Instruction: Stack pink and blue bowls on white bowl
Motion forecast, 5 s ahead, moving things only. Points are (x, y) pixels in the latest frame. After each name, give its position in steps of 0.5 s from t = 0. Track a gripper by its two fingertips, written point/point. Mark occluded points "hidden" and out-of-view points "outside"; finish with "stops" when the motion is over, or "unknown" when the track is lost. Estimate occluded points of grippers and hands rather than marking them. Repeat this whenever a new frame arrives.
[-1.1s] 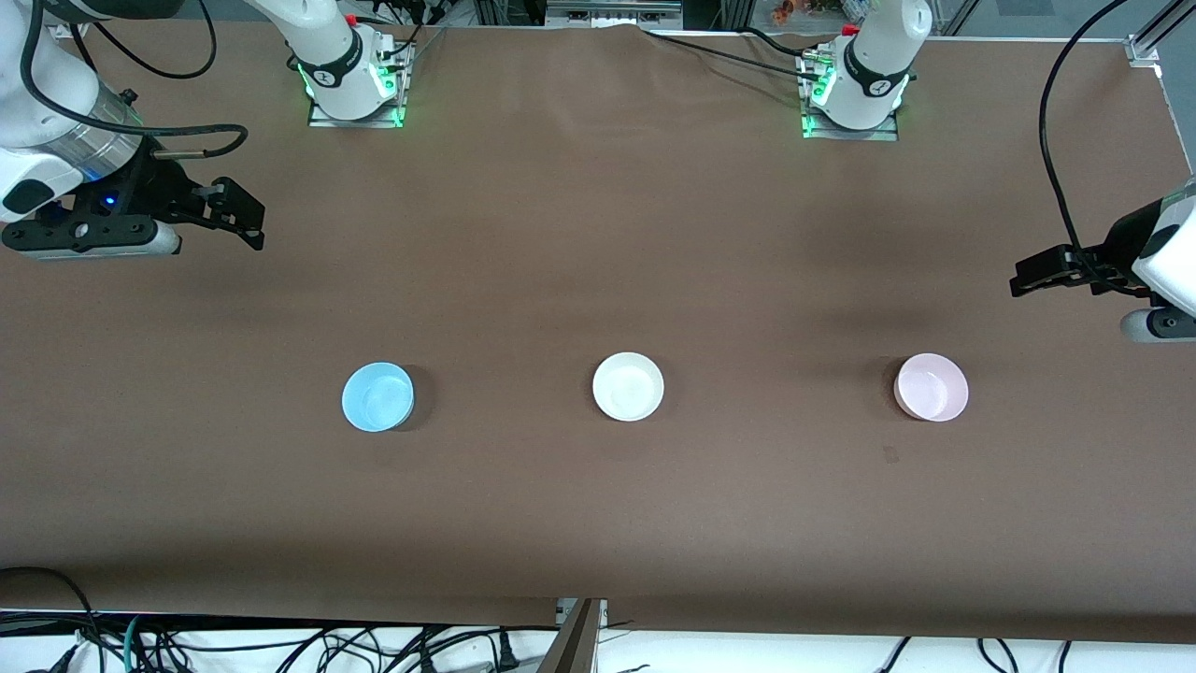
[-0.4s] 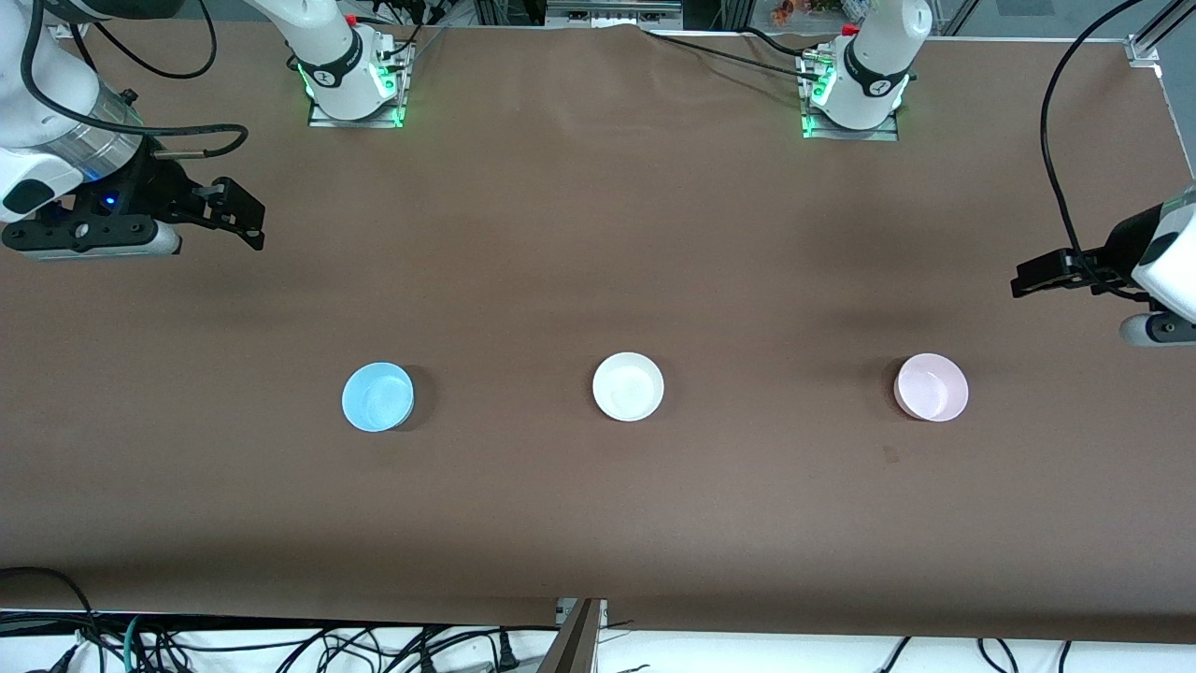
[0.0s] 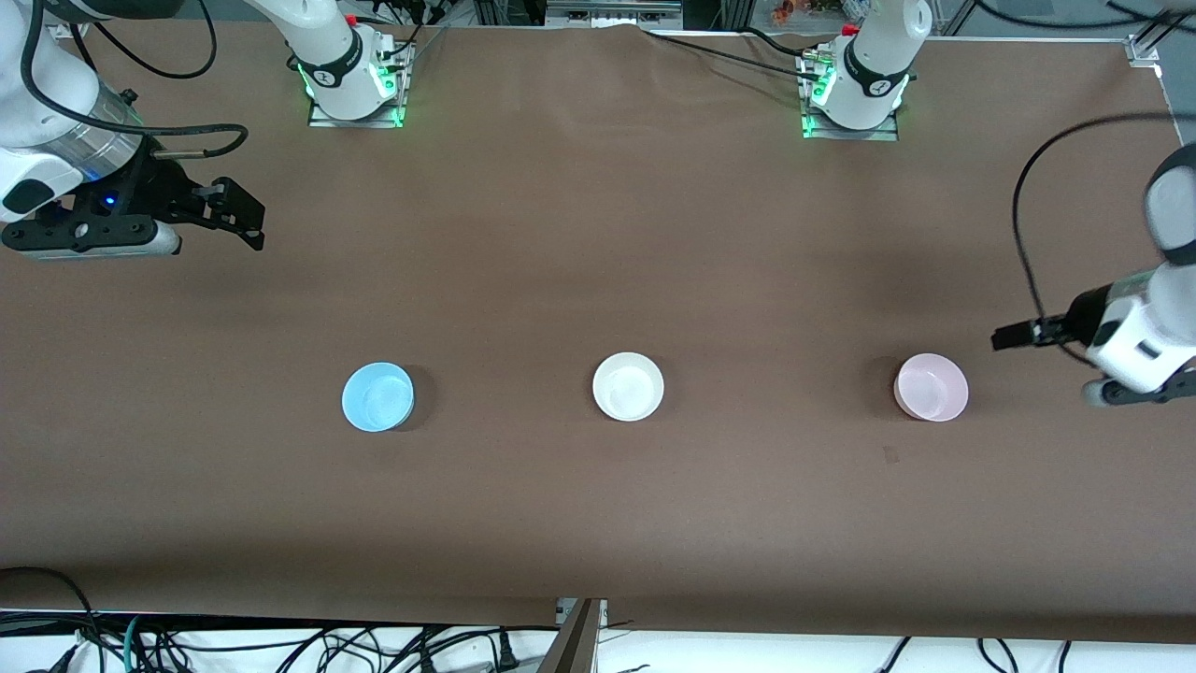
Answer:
pink bowl: (931, 387) (931, 387) (931, 387) (928, 390) (923, 396) (855, 413) (716, 397) (648, 387) (631, 382) stops
blue bowl: (377, 396) (377, 396) (377, 396) (377, 396) (377, 396) (377, 396) (377, 396) (377, 396) (378, 397) (379, 398) (427, 391)
robot's left gripper: (996, 343)/(1057, 334) (955, 383)/(1007, 379) (950, 392)/(993, 390) (949, 395)/(969, 395) (956, 398)/(957, 398) (886, 413)/(887, 413) (737, 394)/(739, 394) (674, 379)/(675, 379) (664, 375)/(665, 374) (660, 371)/(661, 371) (654, 376)/(667, 373)
robot's right gripper: (181, 248)/(257, 245) (184, 248)/(259, 244) (186, 246)/(262, 242) (186, 247)/(262, 243) (191, 264)/(265, 261) (218, 283)/(288, 280) (268, 336)/(330, 331) (300, 392)/(352, 387) (324, 398)/(354, 395) (345, 402)/(346, 401) (387, 392)/(388, 392)

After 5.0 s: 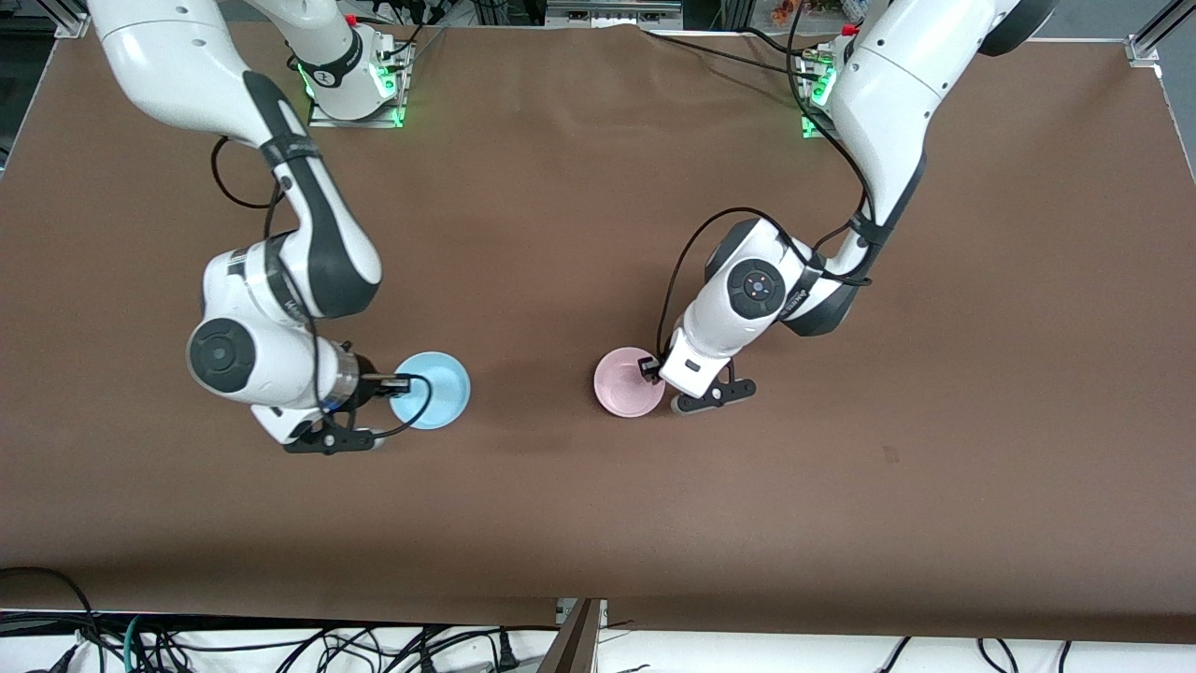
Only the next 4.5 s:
blue bowl: (430, 391) (504, 376) (608, 368) (637, 376) stops
robot's left gripper: (654, 378)/(669, 374) (720, 401)/(768, 382) (914, 373)/(976, 363) (997, 311)/(1069, 300) (1019, 303)/(1095, 296) (1023, 303)/(1099, 296) (1023, 303)/(1099, 296) (1022, 303)/(1098, 296) stops
robot's right gripper: (391, 392)/(393, 392) (463, 373)/(464, 373) (587, 357)/(588, 358) (604, 367)/(606, 368) (602, 369)/(604, 370) (601, 370)/(602, 370) (597, 369)/(603, 371) (564, 372)/(605, 385) (366, 348)/(428, 362) (211, 250)/(280, 256)

